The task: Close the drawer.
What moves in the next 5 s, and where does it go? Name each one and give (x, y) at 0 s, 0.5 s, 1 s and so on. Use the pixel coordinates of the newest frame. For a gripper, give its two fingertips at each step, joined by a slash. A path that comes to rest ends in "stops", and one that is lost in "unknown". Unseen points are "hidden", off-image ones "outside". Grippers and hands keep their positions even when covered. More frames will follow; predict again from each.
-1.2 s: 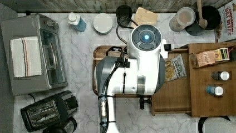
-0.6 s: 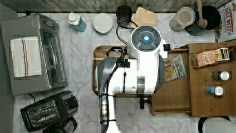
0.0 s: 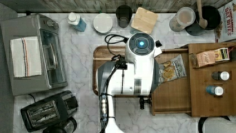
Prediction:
wooden drawer with black handle: (171, 82) (171, 82) (171, 82) (171, 82) (171, 82) (171, 82) (173, 82) (178, 81) (187, 81) (199, 81) (206, 80)
bag of potato chips: (170, 70) (170, 70) (170, 70) (170, 70) (170, 70) (170, 70) (172, 70) (177, 70) (186, 69) hidden hidden
gripper: (136, 67)/(132, 66) (127, 64)/(124, 64) (127, 68)/(124, 69) (127, 70)/(124, 71) (129, 68)/(126, 69) (134, 75)/(131, 76) (140, 75)/(136, 75) (145, 75)/(142, 76) (154, 74)/(152, 75) (170, 74)/(167, 74) (176, 73)/(173, 73)

